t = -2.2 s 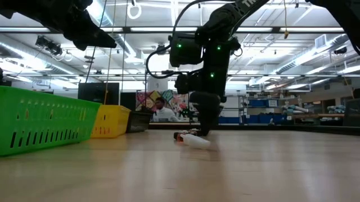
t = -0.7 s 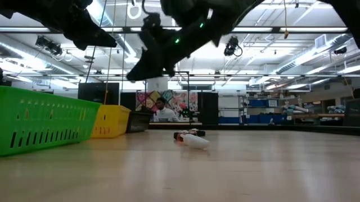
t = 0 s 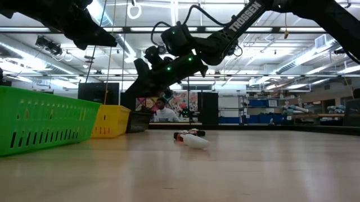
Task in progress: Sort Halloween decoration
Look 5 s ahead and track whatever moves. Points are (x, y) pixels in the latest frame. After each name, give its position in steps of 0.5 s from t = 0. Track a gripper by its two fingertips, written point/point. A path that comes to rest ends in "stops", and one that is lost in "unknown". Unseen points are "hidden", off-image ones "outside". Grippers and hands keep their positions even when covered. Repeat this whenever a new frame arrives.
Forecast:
small white decoration: (194, 131) (194, 131) (194, 131) (194, 131) (205, 130) (232, 128) (258, 129) (283, 130) (299, 130) stops
robot's right gripper: (126, 92)/(131, 95) (166, 111)/(170, 112) (192, 126)/(193, 124) (193, 134)/(193, 131) (193, 134)/(193, 133) (196, 125)/(196, 125) (213, 103)/(214, 102) (268, 117)/(275, 114) (284, 124)/(293, 121) (289, 129)/(298, 125) (288, 129)/(297, 126)

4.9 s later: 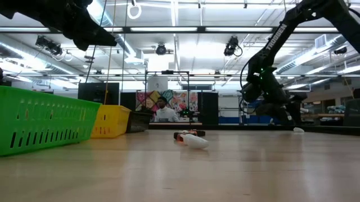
small white decoration: (299, 130) (299, 130) (299, 130) (262, 130) (247, 131) (237, 132) (227, 133) (225, 132) (224, 131) hidden hidden
robot's left gripper: (115, 42)/(114, 41) (115, 43)/(114, 41) (115, 43)/(114, 41) (115, 41)/(115, 40) (115, 42)/(114, 41) (114, 44)/(114, 42) (114, 44)/(114, 42) (114, 44)/(114, 42) (114, 44)/(114, 42) (115, 43)/(114, 41) (105, 51)/(104, 49)
robot's right gripper: (290, 129)/(300, 126) (288, 121)/(296, 117) (301, 122)/(305, 118) (299, 132)/(302, 129) (254, 120)/(257, 118) (218, 114)/(221, 113) (220, 136)/(224, 135) (223, 138)/(225, 138) (214, 129)/(215, 129) (170, 95)/(172, 96) (131, 87)/(134, 89)

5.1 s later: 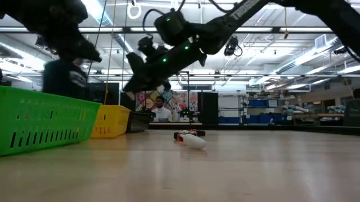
flat black decoration: (198, 134) (198, 134) (198, 134) (198, 134) (200, 134) (205, 134) (209, 134) stops
robot's left gripper: (100, 57)/(100, 55) (88, 69)/(88, 66) (92, 67)/(92, 65) (105, 54)/(104, 52) (114, 32)/(113, 31) (113, 34)/(112, 33) (113, 34)/(112, 33) (113, 35)/(113, 33) (107, 38)/(105, 35) (104, 35)/(102, 31) (107, 29)/(104, 26)
robot's right gripper: (124, 89)/(128, 90) (116, 94)/(122, 96) (133, 97)/(138, 98) (169, 119)/(174, 118) (184, 134)/(193, 131) (196, 135)/(204, 134) (201, 134)/(205, 132) (199, 133)/(200, 130) (197, 133)/(196, 131) (186, 128)/(184, 126) (186, 128)/(186, 127)

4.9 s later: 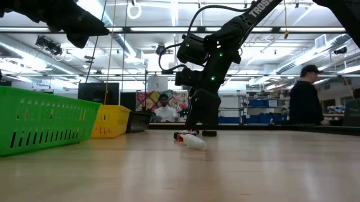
small dark decoration: (193, 132) (193, 132) (187, 125) (152, 85) (86, 42) (45, 43) hidden hidden hidden hidden hidden
robot's left gripper: (106, 30)/(104, 26) (107, 29)/(105, 26) (100, 45)/(98, 41) (84, 44)/(81, 40) (95, 41)/(94, 39) (100, 39)/(100, 36) stops
robot's right gripper: (186, 128)/(186, 126) (189, 130)/(188, 129) (192, 136)/(192, 136) (151, 94)/(151, 94) (99, 30)/(100, 32) (38, 64)/(44, 68) (124, 75)/(128, 78) (188, 107)/(187, 107) (190, 114)/(187, 112) (192, 129)/(188, 126) (193, 139)/(190, 136)

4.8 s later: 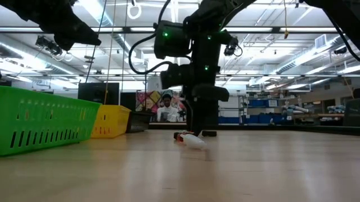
flat black decoration: (209, 134) (209, 134) (209, 134) (209, 134) (209, 134) (209, 134) (208, 134) (208, 134) (179, 113) (132, 80) (102, 71)
small orange decoration: (191, 134) (191, 134) (172, 123) (103, 95) hidden hidden hidden hidden hidden hidden hidden
robot's right gripper: (194, 138)/(190, 135) (192, 138)/(190, 137) (174, 126)/(173, 125) (105, 92)/(108, 93) (118, 94)/(123, 95) (189, 115)/(186, 114) (214, 133)/(211, 131) (214, 139)/(212, 138) (203, 133)/(203, 132) (154, 95)/(154, 95) (94, 68)/(94, 69)

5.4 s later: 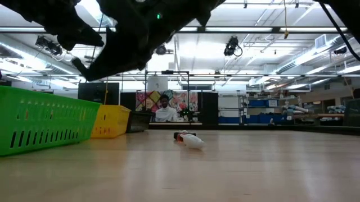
flat black decoration: (81, 68) (97, 77) hidden hidden hidden hidden hidden hidden hidden hidden hidden
robot's right gripper: (88, 76)/(89, 76) (112, 93)/(112, 93) (62, 43)/(63, 45) (58, 42)/(64, 52) (56, 39)/(64, 51) (158, 93)/(158, 96) (190, 116)/(191, 117) (185, 122)/(189, 123) (173, 125)/(180, 126) (186, 138)/(192, 137) (189, 138)/(190, 137)

